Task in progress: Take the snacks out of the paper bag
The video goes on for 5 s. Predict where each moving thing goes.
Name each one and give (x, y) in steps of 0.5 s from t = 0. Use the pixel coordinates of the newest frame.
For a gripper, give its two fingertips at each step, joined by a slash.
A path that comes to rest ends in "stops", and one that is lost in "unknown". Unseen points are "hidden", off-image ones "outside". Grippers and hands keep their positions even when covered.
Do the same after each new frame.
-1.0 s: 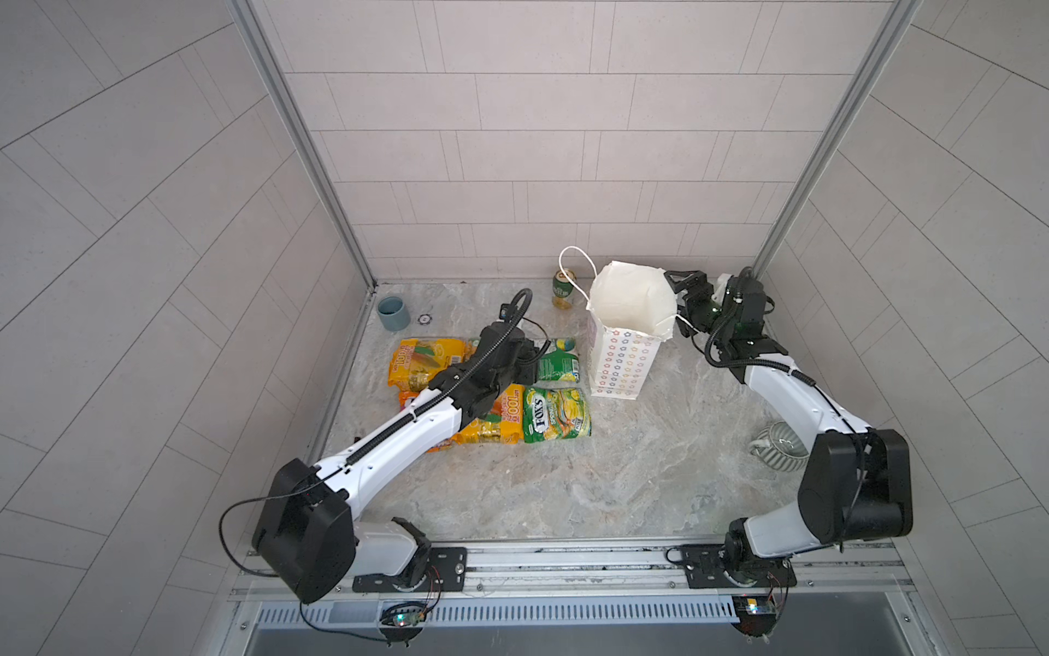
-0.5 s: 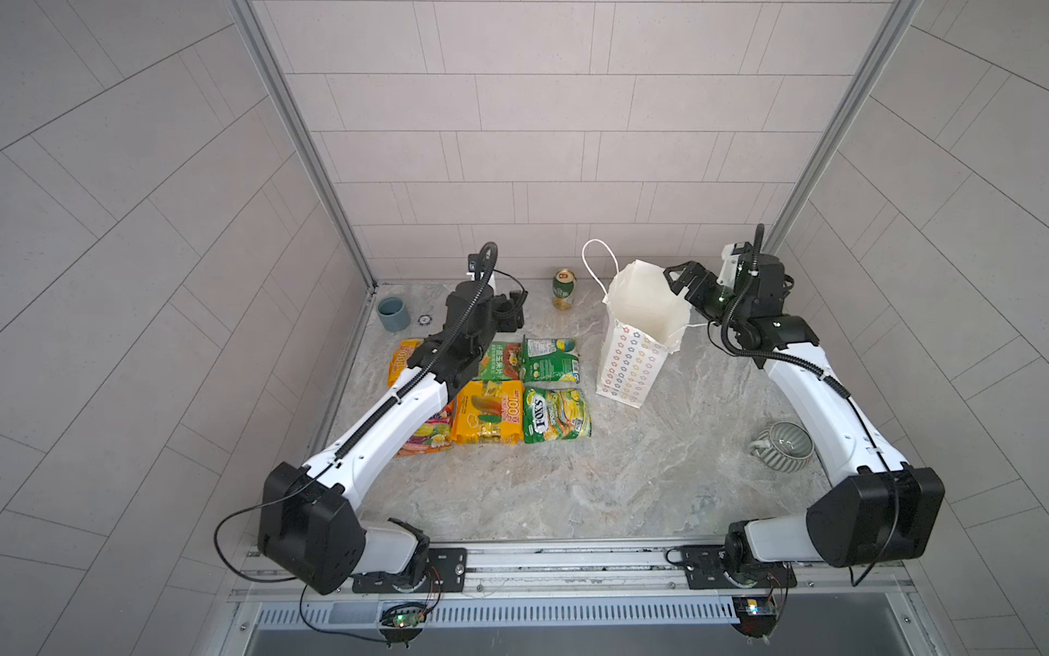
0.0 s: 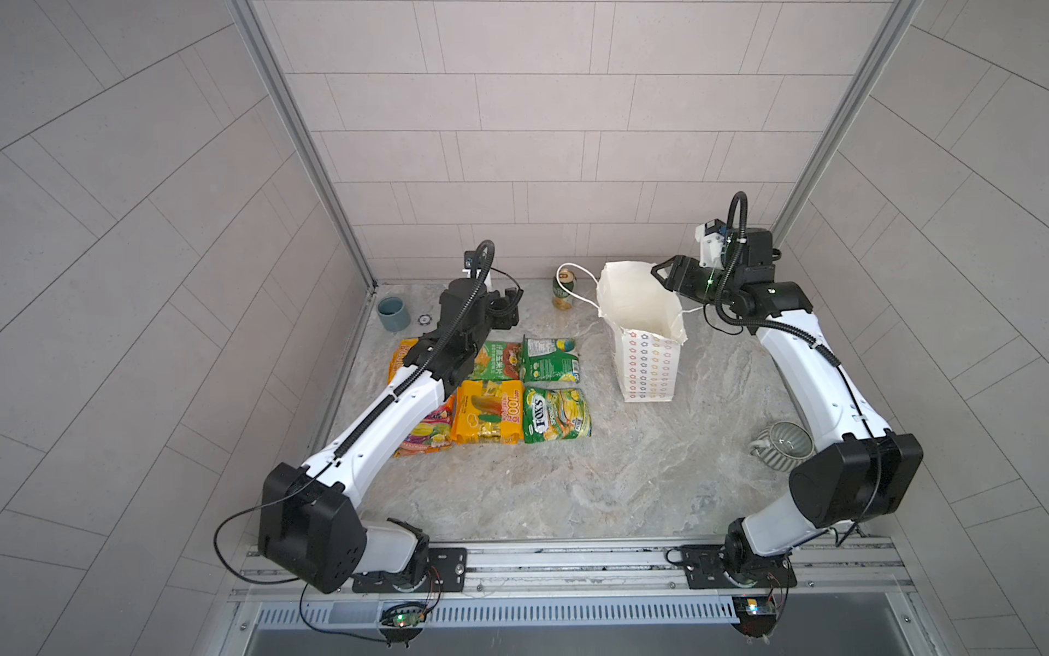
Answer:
white paper bag: (644, 330) (637, 326) (644, 321) (647, 301) (648, 304) (669, 314) (704, 305) (673, 341) (652, 348) (649, 349) (642, 349)
left gripper: (505, 298)/(521, 292) (523, 301)/(538, 295) (546, 302)/(559, 303) (568, 281)/(582, 283) (577, 289)/(591, 294) (577, 308)/(591, 314) (581, 301)/(594, 307) (601, 320)/(614, 329) (600, 331)/(610, 340) (596, 336)/(607, 346) (578, 339)/(588, 348)
right gripper: (652, 267)/(656, 277) (655, 258)/(661, 269) (657, 248)/(665, 263) (665, 224)/(664, 241) (667, 220)/(664, 236) (666, 232)/(668, 245) (674, 234)/(679, 243) (646, 272)/(652, 279) (620, 282)/(626, 288) (603, 281)/(612, 289) (601, 281)/(610, 292)

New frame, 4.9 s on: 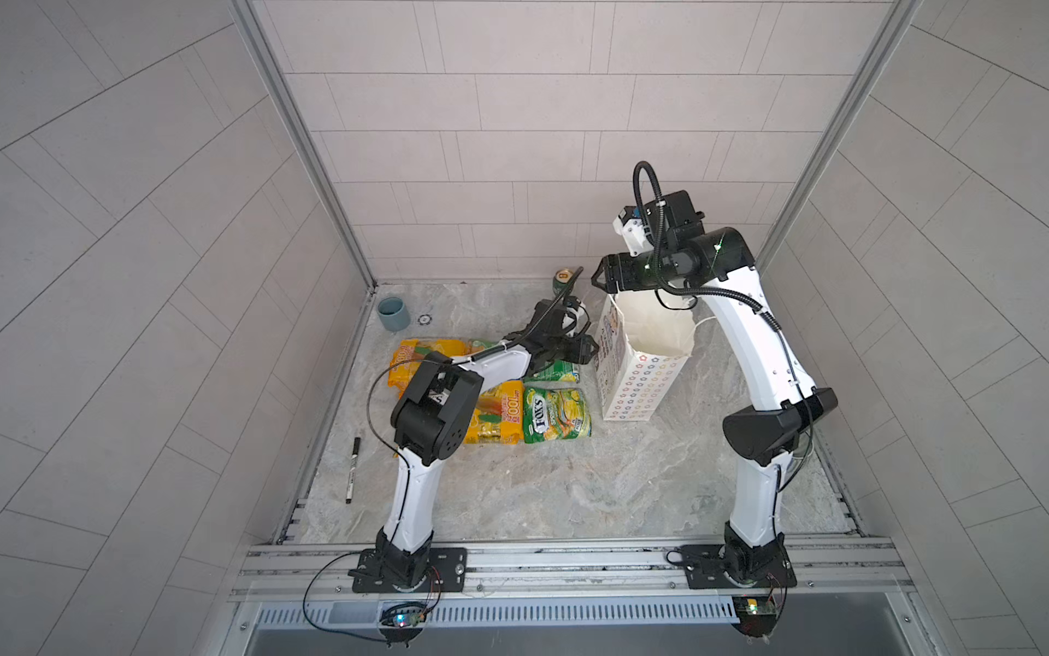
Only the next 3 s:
left gripper: (588, 339)/(598, 349) (534, 336)/(547, 343) (480, 333)/(495, 336) (424, 352)/(446, 353) (367, 371)/(397, 371) (379, 382)/(423, 379) (394, 378)/(452, 371)
right gripper: (592, 280)/(601, 289) (637, 281)/(645, 304) (682, 282)/(688, 320) (691, 323)/(724, 346) (700, 364)/(759, 372) (686, 367)/(748, 375) (681, 374)/(742, 379)

